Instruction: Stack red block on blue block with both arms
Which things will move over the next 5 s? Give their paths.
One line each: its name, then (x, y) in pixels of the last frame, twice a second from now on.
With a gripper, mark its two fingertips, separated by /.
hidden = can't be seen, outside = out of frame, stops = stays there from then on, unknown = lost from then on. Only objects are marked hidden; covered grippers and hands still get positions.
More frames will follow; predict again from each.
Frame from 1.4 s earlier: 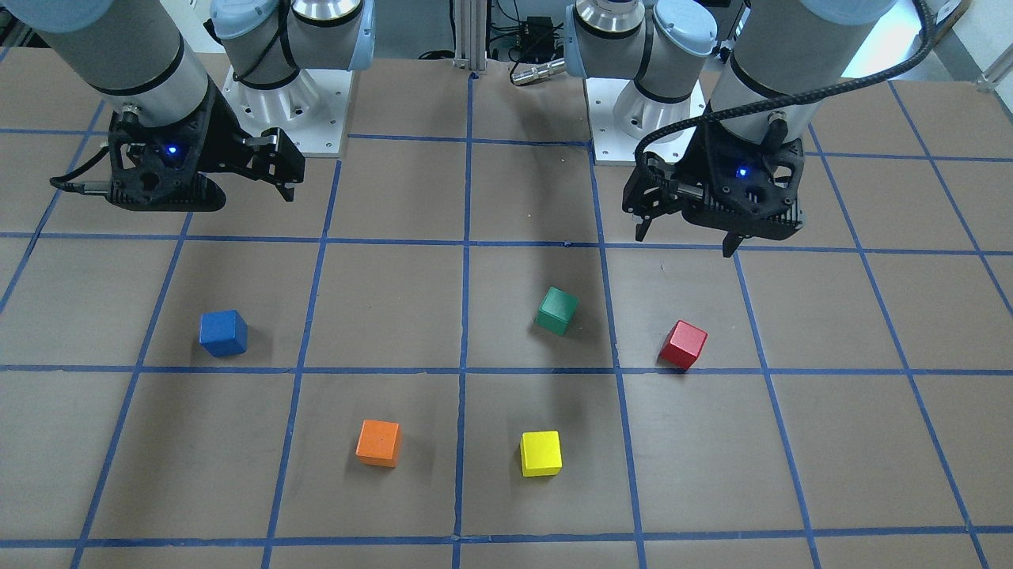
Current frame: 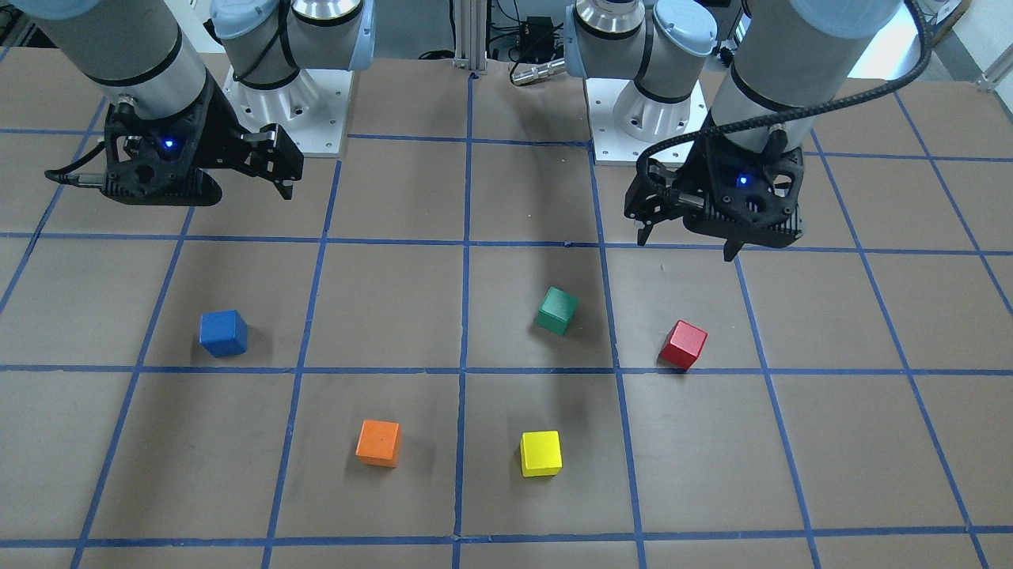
red block: (684, 345) (684, 345) (684, 345) (685, 347) (688, 355) (649, 362) (544, 365) (488, 368) (482, 372) (476, 375) (475, 376)
robot's left gripper: (725, 255)/(647, 242) (761, 298)/(693, 281) (732, 348)/(676, 324) (706, 354)/(656, 328) (702, 364)/(673, 346) (677, 369)/(642, 358) (552, 366)/(516, 359) (501, 377)/(468, 372) (505, 379)/(458, 371) (588, 368)/(524, 360) (701, 309)/(630, 297)
robot's right gripper: (287, 194)/(209, 193) (285, 220)/(208, 217) (292, 255)/(218, 250) (290, 261)/(215, 257) (289, 263)/(213, 259) (288, 264)/(213, 260) (288, 261)/(214, 256) (286, 263)/(213, 258) (281, 266)/(210, 260) (289, 268)/(219, 262) (350, 312)/(283, 304)

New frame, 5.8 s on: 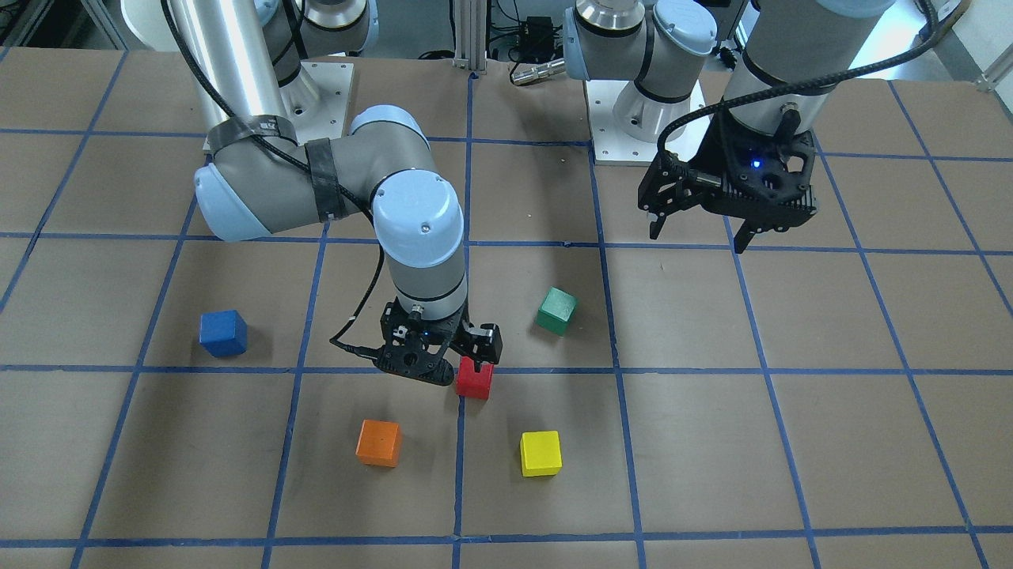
red block: (475, 376) (475, 376) (475, 376) (472, 376) (395, 353) (296, 322) (234, 309) (209, 312) (198, 315) (203, 318) (205, 318)
robot's right gripper: (474, 364)/(415, 350) (496, 372)/(440, 358) (499, 374)/(445, 361) (486, 372)/(454, 364) (435, 351)/(399, 343) (310, 315)/(270, 307) (237, 289)/(198, 288) (216, 300)/(177, 303) (218, 305)/(181, 310) (222, 308)/(184, 313) (227, 305)/(191, 310)

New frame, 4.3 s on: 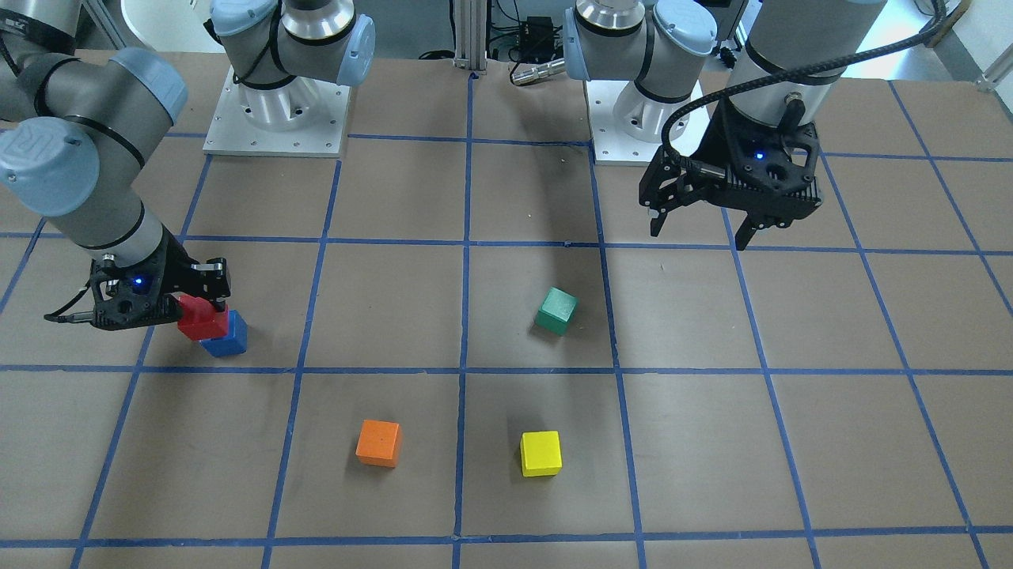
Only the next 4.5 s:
robot's right gripper: (221, 307)/(184, 312) (226, 306)/(190, 311) (226, 308)/(189, 313) (225, 310)/(188, 315) (233, 306)/(175, 314) (218, 283)/(150, 289) (238, 236)/(169, 234) (299, 198)/(227, 194) (298, 185)/(224, 180) (282, 182)/(208, 175)

